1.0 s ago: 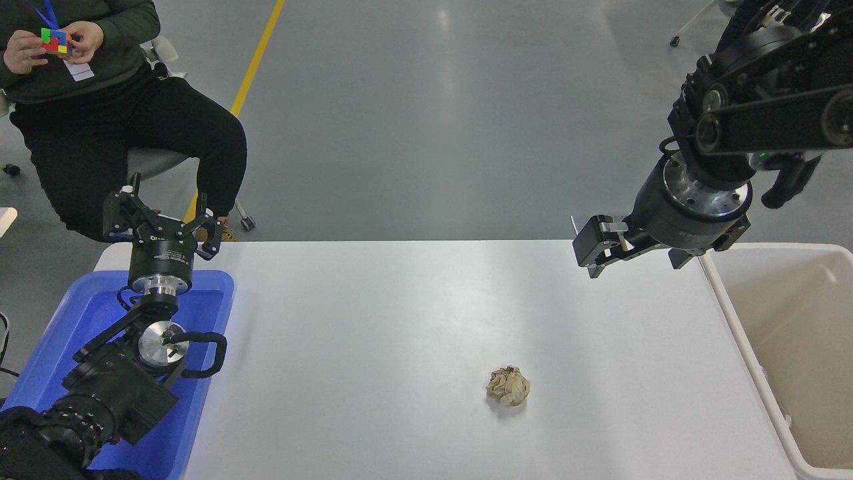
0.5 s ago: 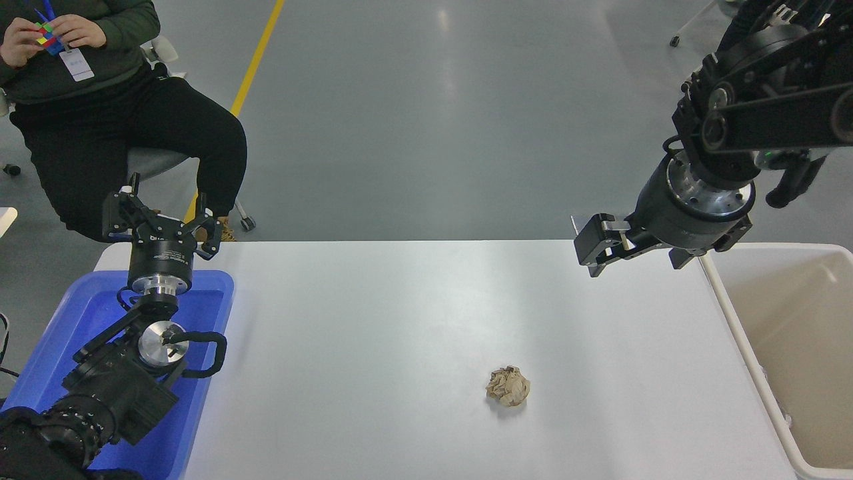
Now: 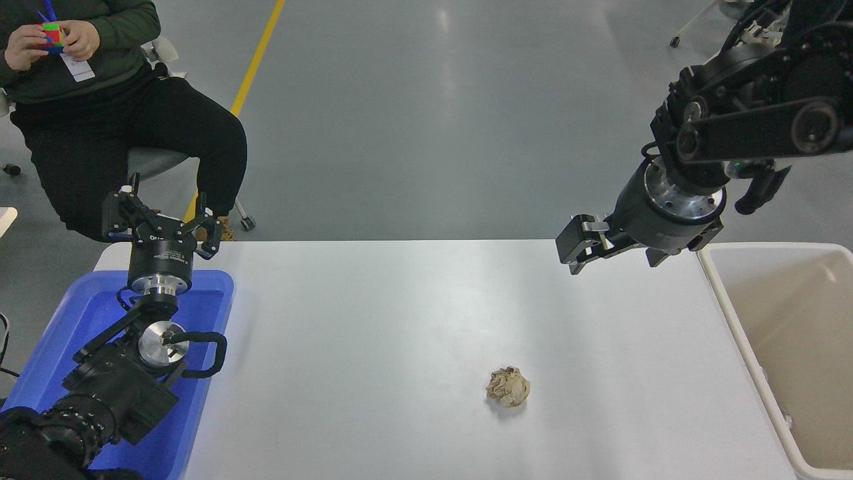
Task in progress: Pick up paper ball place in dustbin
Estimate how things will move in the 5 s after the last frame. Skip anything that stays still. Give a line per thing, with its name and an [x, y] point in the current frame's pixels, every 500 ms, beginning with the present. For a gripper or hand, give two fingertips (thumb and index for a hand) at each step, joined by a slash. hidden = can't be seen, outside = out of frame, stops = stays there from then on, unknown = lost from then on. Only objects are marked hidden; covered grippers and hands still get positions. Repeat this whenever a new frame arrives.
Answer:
crumpled brown paper ball: [508, 387] [508, 387] [508, 387] [508, 387] [508, 387] [508, 387] [508, 387] [507, 387] [503, 373] [529, 310] [605, 205]
Rubik's cube: [52, 37] [51, 41] [47, 32] [53, 39] [44, 28] [45, 32] [50, 35] [53, 43] [55, 49] [69, 58] [100, 82]
left hand: [43, 29]/[47, 41] [40, 33]/[48, 44] [37, 36]/[48, 44] [39, 29]/[44, 43] [33, 23]/[36, 32] [37, 21]/[41, 39] [42, 28]/[56, 48] [42, 38]/[62, 58] [40, 44]/[60, 61] [54, 54]/[74, 71] [86, 78]/[105, 95]
right hand: [60, 25]/[64, 39] [49, 24]/[59, 36] [57, 25]/[53, 40] [60, 28]/[66, 44] [51, 17]/[52, 31] [59, 20]/[52, 33] [55, 25]/[55, 37] [60, 30]/[62, 43] [66, 34]/[70, 47] [80, 43]/[84, 57] [108, 66]/[114, 81]
robot's right gripper: [578, 264]/[650, 258] [526, 317]/[587, 313] [506, 337]/[561, 339] [508, 356]/[560, 362] [483, 369]/[535, 380] [485, 371]/[535, 383] [490, 377]/[538, 389] [511, 385]/[512, 385] [508, 378]/[508, 378] [523, 314]/[523, 314] [585, 213]/[585, 213]

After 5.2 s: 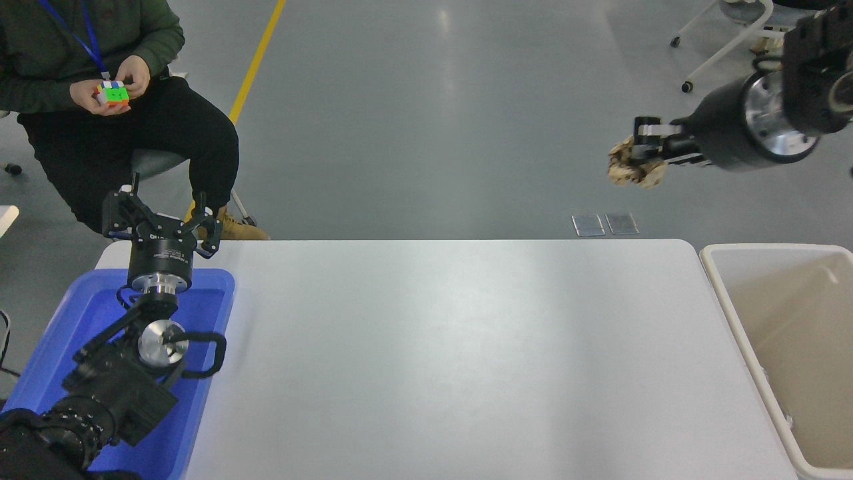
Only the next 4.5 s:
crumpled brown paper ball: [637, 161] [784, 103] hidden hidden [833, 343] hidden hidden hidden hidden hidden
Rubik's cube: [113, 92] [155, 113] [197, 33] hidden hidden hidden hidden hidden hidden hidden
left hand: [100, 88]/[117, 105] [142, 106]/[162, 125] [184, 23]/[211, 47] outside outside outside outside outside outside outside
right hand: [120, 76]/[127, 91] [160, 94]/[171, 112] [200, 12]/[217, 36] outside outside outside outside outside outside outside
robot's right gripper: [628, 171]/[628, 171] outside outside outside outside/[852, 361] [850, 333]/[842, 386] [845, 294]/[831, 345] [749, 221]/[717, 265] [640, 186]/[602, 226] [603, 207]/[561, 242]

